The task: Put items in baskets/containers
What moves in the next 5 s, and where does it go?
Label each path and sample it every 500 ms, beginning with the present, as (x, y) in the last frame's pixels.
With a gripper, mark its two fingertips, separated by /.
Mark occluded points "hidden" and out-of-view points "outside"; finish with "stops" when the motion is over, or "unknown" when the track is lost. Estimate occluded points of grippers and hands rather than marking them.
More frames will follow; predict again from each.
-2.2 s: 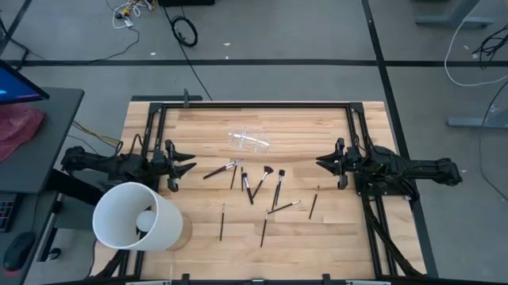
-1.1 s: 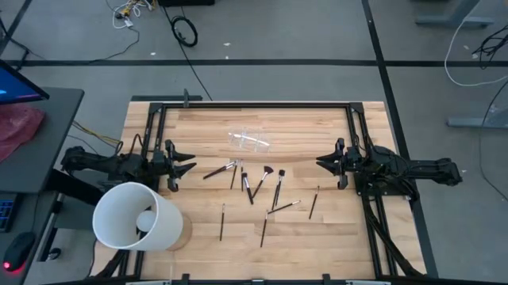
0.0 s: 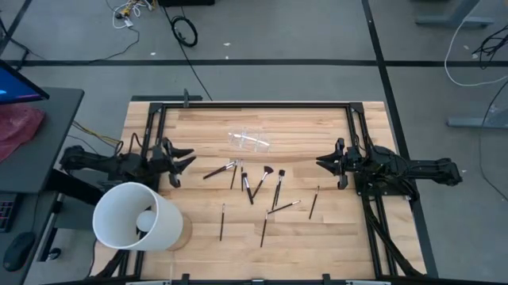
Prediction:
black makeup brush with silver ferrule: (219, 170) (219, 170) (219, 170) (219, 170) (219, 170) (219, 169) (221, 168) (225, 168) (233, 166) (238, 169) (240, 169)
robot's left gripper: (194, 151)/(196, 157) (202, 151)/(205, 156) (209, 153)/(212, 158) (215, 158)/(217, 164) (219, 164)/(221, 170) (218, 166)/(220, 171) (219, 169)/(219, 169) (225, 167)/(225, 167) (235, 167)/(235, 167) (239, 169)/(239, 169) (240, 169)/(240, 169)
robot's right gripper: (316, 163)/(316, 159) (316, 163)/(316, 159) (316, 163)/(316, 159) (316, 163)/(316, 159) (316, 163)/(316, 159) (316, 163)/(316, 159) (322, 156)/(322, 152) (315, 155)/(315, 151) (284, 165)/(285, 156) (253, 172)/(253, 163) (251, 170)/(250, 161)

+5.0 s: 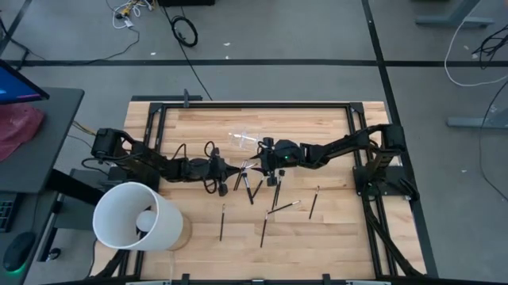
black makeup brush with silver ferrule: (240, 169) (241, 170) (242, 170) (243, 171) (243, 171) (243, 172) (261, 157) (274, 145) (266, 144) (262, 143) (260, 142)
robot's left gripper: (240, 169)/(240, 170) (242, 170)/(242, 171) (243, 171)/(243, 172) (243, 171)/(243, 172) (243, 171)/(243, 171) (242, 170)/(243, 173) (241, 165)/(243, 171) (240, 166)/(241, 171) (237, 168)/(239, 173) (232, 169)/(234, 174) (226, 170)/(228, 174)
robot's right gripper: (251, 169)/(250, 160) (250, 171)/(249, 164) (250, 173)/(249, 170) (250, 173)/(249, 170) (250, 171)/(250, 170) (254, 172)/(254, 171) (276, 150)/(276, 149) (282, 142)/(281, 141) (275, 143)/(274, 142) (273, 139)/(271, 133) (272, 147)/(271, 141)

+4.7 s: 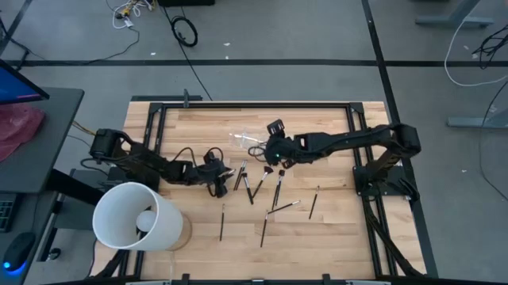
robot's left gripper: (232, 170)/(234, 175) (219, 171)/(221, 176) (217, 173)/(219, 177) (218, 173)/(220, 178) (224, 174)/(227, 178) (226, 176)/(226, 177) (228, 177)/(228, 177) (232, 179)/(232, 179) stops
robot's right gripper: (272, 143)/(270, 137) (268, 159)/(267, 152) (260, 170)/(260, 162) (259, 171)/(259, 163) (259, 172)/(259, 164) (260, 178)/(259, 171) (242, 191)/(241, 183) (239, 182)/(237, 174) (239, 181)/(238, 173) (239, 181)/(238, 178) (239, 181)/(239, 180)

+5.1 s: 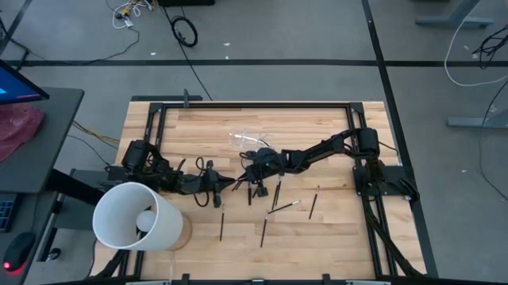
slim black makeup brush: (230, 182) (237, 183) (256, 143) stops
robot's left gripper: (235, 180)/(235, 181) (234, 176)/(236, 183) (233, 175)/(235, 182) (233, 175)/(235, 182) (231, 176)/(234, 183) (231, 176)/(233, 183) (241, 183)/(243, 190) (236, 183)/(238, 189) (228, 191)/(228, 198) (222, 196)/(223, 202) (224, 202)/(225, 208)
robot's right gripper: (240, 182)/(240, 181) (247, 182)/(247, 181) (268, 141)/(268, 141) (268, 131)/(268, 131) (261, 134)/(260, 134) (261, 134)/(258, 133) (276, 122)/(276, 119) (279, 161)/(279, 158) (264, 192)/(263, 188) (261, 185)/(261, 181) (261, 183)/(261, 179)

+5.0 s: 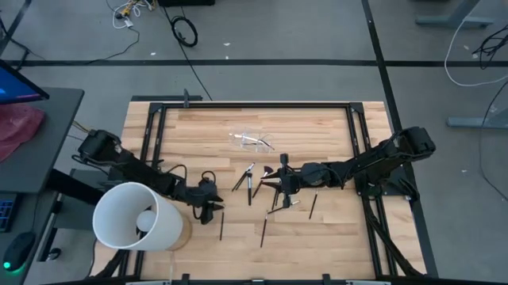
thin black makeup brush: (222, 222) (222, 222) (222, 222) (222, 222) (222, 222) (222, 222) (222, 222) (222, 223) (220, 222) (219, 206) (221, 187)
robot's left gripper: (224, 202)/(225, 208) (225, 201)/(226, 207) (225, 200)/(226, 206) (224, 200)/(225, 206) (223, 191)/(225, 197) (218, 174)/(221, 180) (215, 167)/(219, 172) (215, 167)/(219, 172) (216, 169)/(220, 174) (220, 179)/(223, 185) (221, 181)/(224, 187)
robot's right gripper: (261, 183)/(261, 179) (261, 183)/(261, 179) (261, 183)/(261, 179) (261, 190)/(261, 187) (248, 206)/(244, 198) (229, 221)/(223, 213) (226, 216)/(220, 211) (226, 214)/(221, 209) (228, 212)/(228, 211) (230, 199)/(230, 198) (234, 182)/(234, 182)

